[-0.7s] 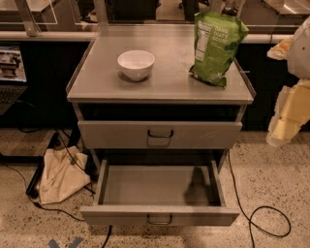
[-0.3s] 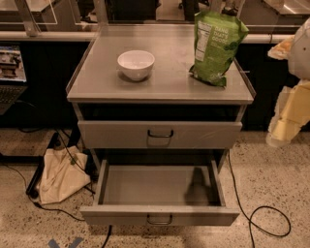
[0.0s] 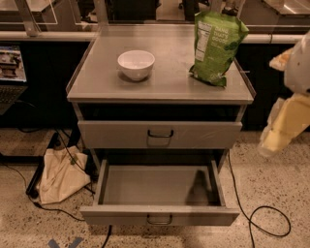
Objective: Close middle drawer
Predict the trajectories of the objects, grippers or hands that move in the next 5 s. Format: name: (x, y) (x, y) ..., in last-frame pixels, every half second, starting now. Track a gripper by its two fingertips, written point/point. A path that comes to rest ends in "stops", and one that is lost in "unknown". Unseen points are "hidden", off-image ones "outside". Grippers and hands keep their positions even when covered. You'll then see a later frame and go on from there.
robot gripper: (265, 154)/(261, 148) (242, 185)/(239, 178) (228, 203)/(226, 197) (224, 207)/(226, 197) (227, 194)/(244, 168) (231, 188)/(235, 183) (227, 197)/(231, 192) (223, 204)/(226, 199) (218, 204)/(220, 200) (215, 203)/(217, 200) (214, 208)/(216, 205)

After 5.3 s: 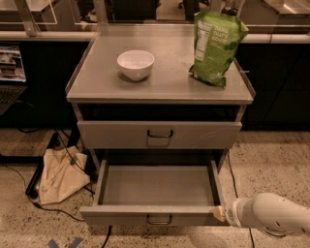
gray drawer with dark handle: (159, 187) (159, 187) (159, 185) (158, 183) (159, 177) (159, 169) (159, 160) (159, 159) (159, 159) (159, 153) (159, 151)
robot gripper: (213, 213)/(215, 209) (220, 222)/(222, 219) (220, 223)/(221, 220) (215, 220)/(216, 216) (208, 214)/(209, 210) (199, 204)/(200, 201) (186, 191)/(187, 188) (185, 189)/(187, 186) (182, 183)/(184, 180) (179, 174)/(181, 171) (179, 172)/(181, 170)

